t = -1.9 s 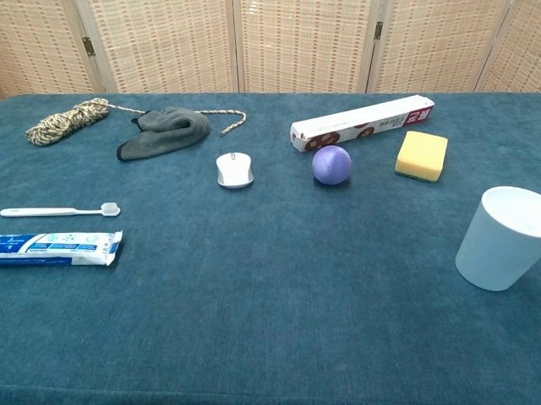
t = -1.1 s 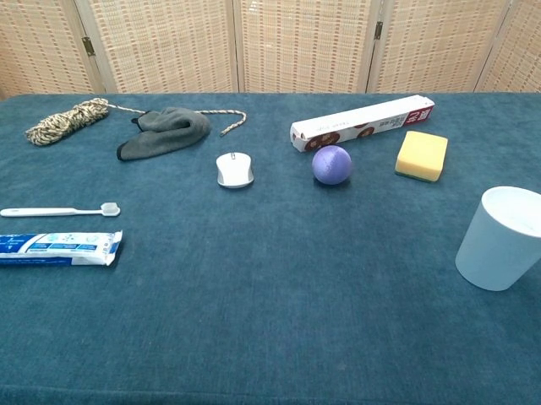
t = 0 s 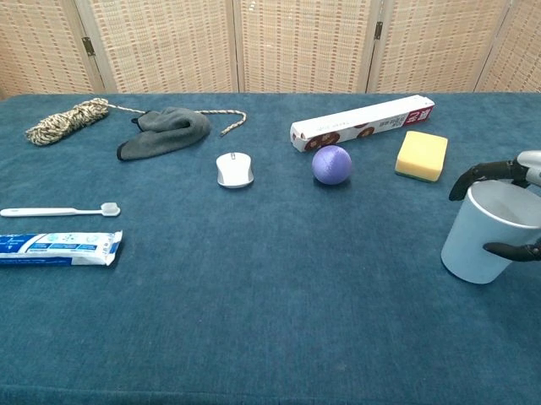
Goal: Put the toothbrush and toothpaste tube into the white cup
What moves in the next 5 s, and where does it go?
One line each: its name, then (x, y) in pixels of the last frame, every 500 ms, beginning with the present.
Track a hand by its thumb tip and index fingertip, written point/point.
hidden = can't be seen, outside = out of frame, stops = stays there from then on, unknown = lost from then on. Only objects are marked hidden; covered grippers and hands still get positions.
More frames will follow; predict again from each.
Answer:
white cup with handle: (493, 230) (409, 175) (291, 151) (230, 174) (210, 187) stops
left robot hand: outside outside outside outside outside outside outside (0, 183)/(19, 151) (41, 208)/(51, 186) (53, 213)/(57, 196) (61, 216)/(63, 204)
right robot hand: (485, 246)/(451, 198) (398, 180)/(374, 138) (277, 157)/(256, 120) (217, 186)/(199, 152) (210, 192)/(173, 122) (270, 117)/(233, 32) (406, 116)/(369, 23) (459, 115)/(424, 20) (461, 120)/(425, 25) (467, 120)/(432, 25) (471, 120)/(438, 26)

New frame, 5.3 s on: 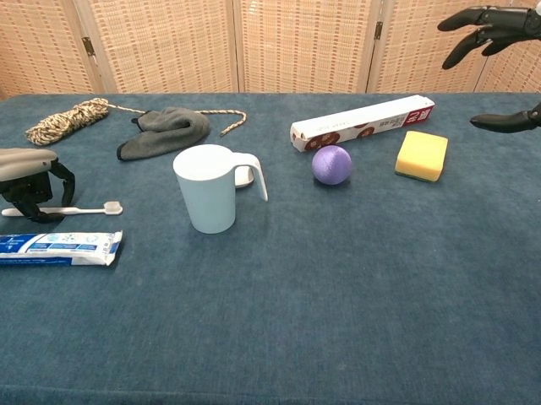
white toothbrush: (63, 210) (65, 202) (78, 143) (134, 78) (214, 67) (234, 92) (216, 123) (190, 151) (175, 156) stops
left robot hand: (63, 217)/(65, 205) (64, 208)/(66, 197) (76, 153)/(76, 141) (133, 91)/(130, 79) (214, 80)/(210, 68) (232, 108)/(228, 96) (209, 120)/(214, 105) (158, 118)/(176, 93) (84, 122)/(107, 94) (30, 168)/(60, 141) (31, 237)/(68, 206)
right robot hand: (472, 121)/(440, 28) (480, 115)/(448, 20) (495, 105)/(466, 7) (516, 97)/(488, 13) (536, 93)/(509, 34) (539, 94)/(515, 35) (539, 89)/(510, 33) (537, 80)/(507, 26) (537, 74)/(508, 20) (535, 75)/(507, 22) (536, 78)/(508, 26)

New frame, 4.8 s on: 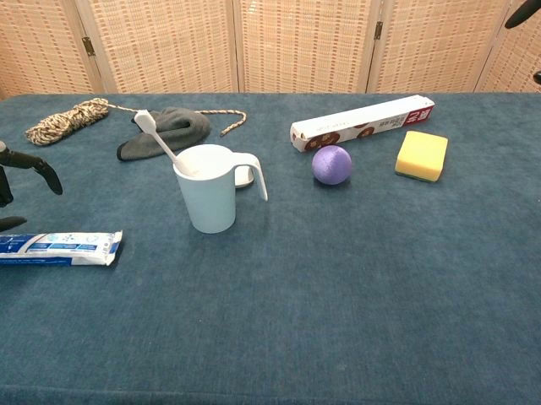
blue and white toothpaste tube: (49, 250) (49, 250) (49, 251) (47, 251) (34, 206) (55, 113) (116, 58) (177, 60) (208, 86) (208, 103) (207, 123)
left robot hand: (25, 220)/(60, 192) (41, 262)/(79, 226) (63, 264)/(86, 234) (63, 264)/(81, 234) (49, 208)/(63, 175) (55, 103)/(54, 71) (103, 35)/(95, 7) (167, 36)/(161, 8) (202, 67)/(198, 34) (203, 91)/(201, 54) (200, 106)/(202, 67)
right robot hand: (534, 78)/(506, 25) (538, 78)/(510, 28) (538, 80)/(511, 31) (539, 86)/(511, 38) (539, 84)/(520, 32) (539, 76)/(524, 23) (539, 72)/(530, 19) (539, 73)/(535, 21) outside outside (539, 81)/(537, 29)

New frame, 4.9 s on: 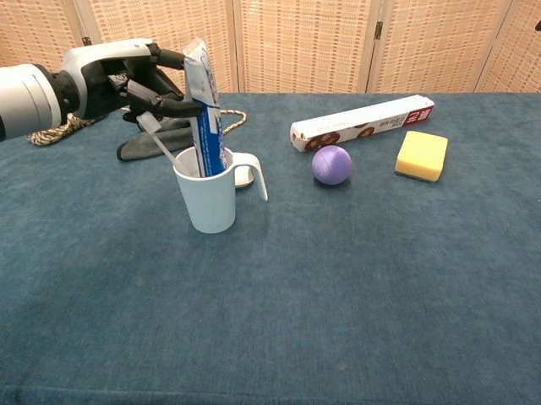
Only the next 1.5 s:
blue and white toothpaste tube: (206, 119) (212, 145) (218, 148) (217, 148)
left robot hand: (201, 109)/(200, 69) (189, 83)/(211, 54) (97, 35)/(114, 12) outside

